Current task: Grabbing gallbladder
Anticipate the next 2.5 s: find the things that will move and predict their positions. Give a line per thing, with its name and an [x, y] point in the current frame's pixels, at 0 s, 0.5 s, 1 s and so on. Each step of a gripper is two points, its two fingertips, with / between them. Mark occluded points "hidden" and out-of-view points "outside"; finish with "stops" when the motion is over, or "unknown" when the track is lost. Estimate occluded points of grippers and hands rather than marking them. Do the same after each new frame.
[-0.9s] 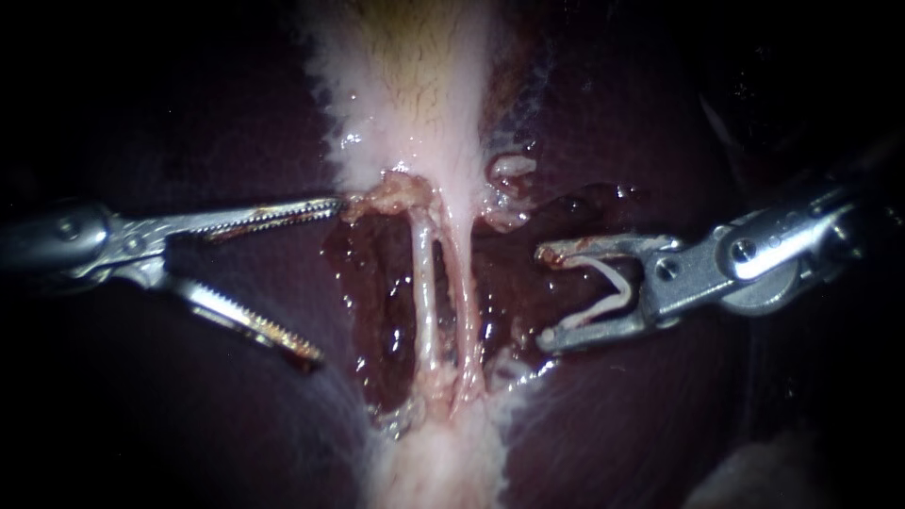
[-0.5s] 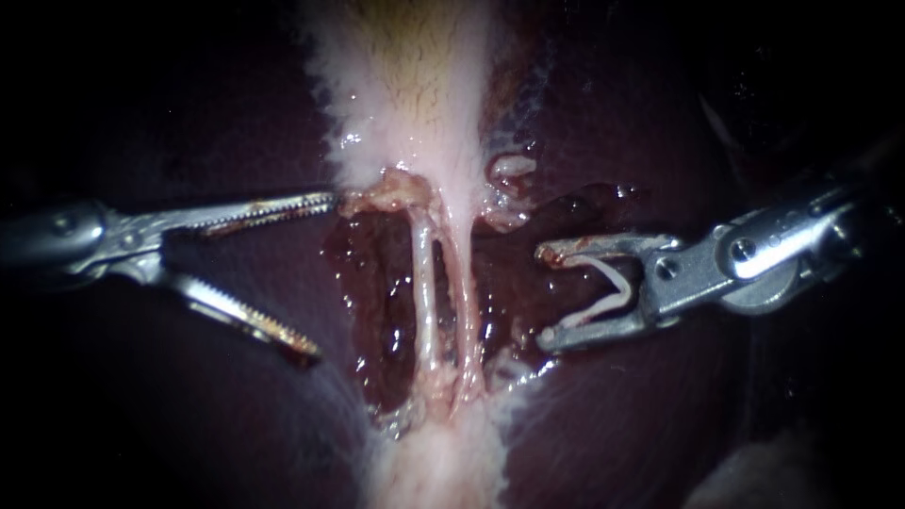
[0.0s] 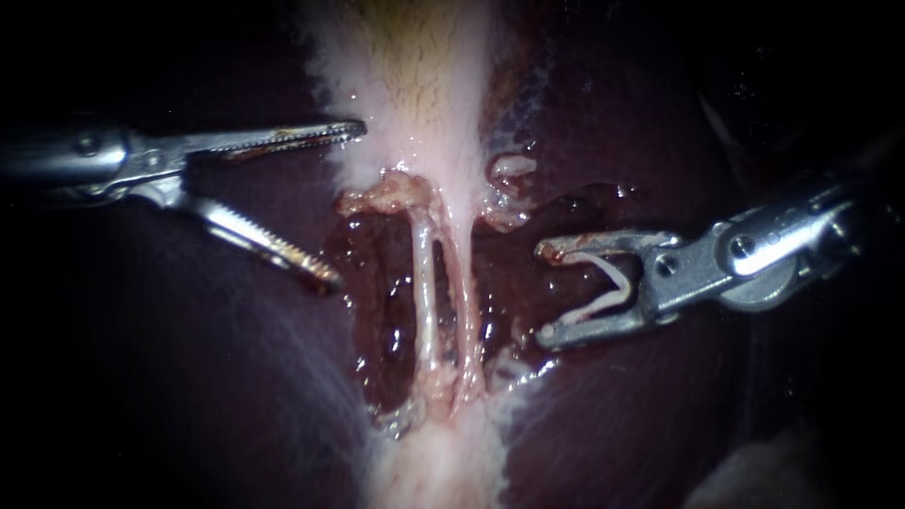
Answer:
pale gallbladder: [414, 96] [414, 96] [414, 96] [414, 94] [403, 91] [392, 89]
left gripper: [365, 129]/[342, 286] [386, 136]/[376, 261] [393, 162]/[388, 238] [385, 163]/[385, 196] [362, 153]/[363, 172] [344, 147]/[344, 167]

